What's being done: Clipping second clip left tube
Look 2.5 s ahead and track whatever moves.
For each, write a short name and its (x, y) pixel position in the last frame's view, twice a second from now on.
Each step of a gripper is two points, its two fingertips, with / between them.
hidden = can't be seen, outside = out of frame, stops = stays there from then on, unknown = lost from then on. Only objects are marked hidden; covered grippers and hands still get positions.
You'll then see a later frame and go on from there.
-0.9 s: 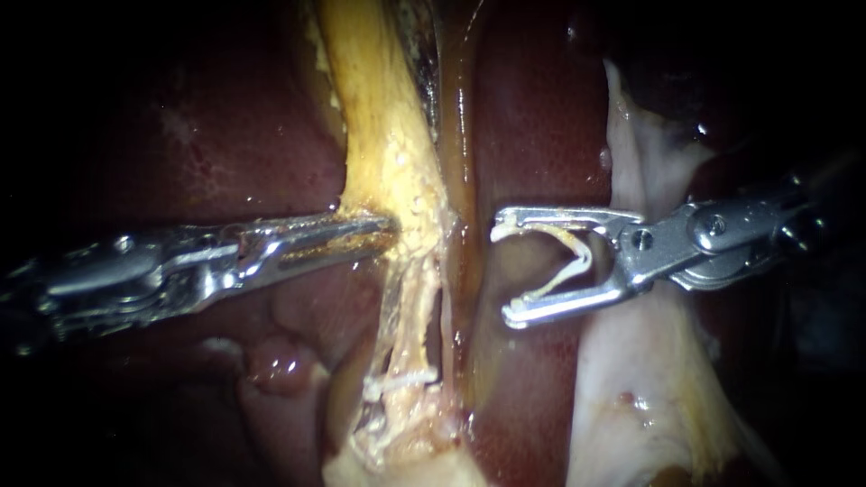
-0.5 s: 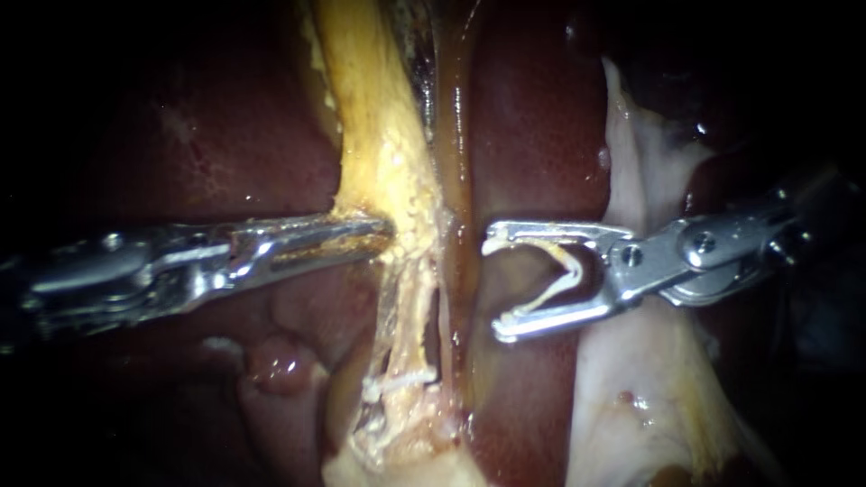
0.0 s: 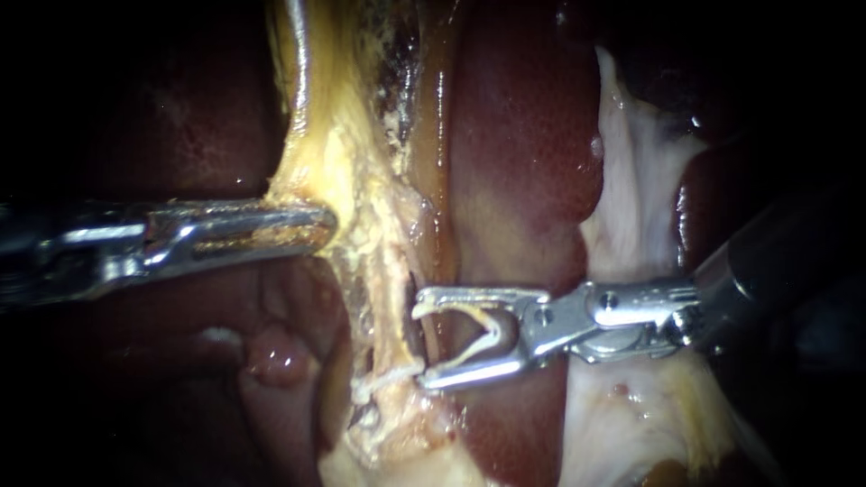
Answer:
white surgical clip: (463, 333) (441, 342) (402, 376) (390, 384) (378, 387) (367, 372)
right gripper: (417, 295)/(422, 381) (399, 306)/(402, 388) (379, 333)/(355, 426) (356, 351)/(352, 435) (336, 366)/(344, 432) (327, 367)/(322, 391)

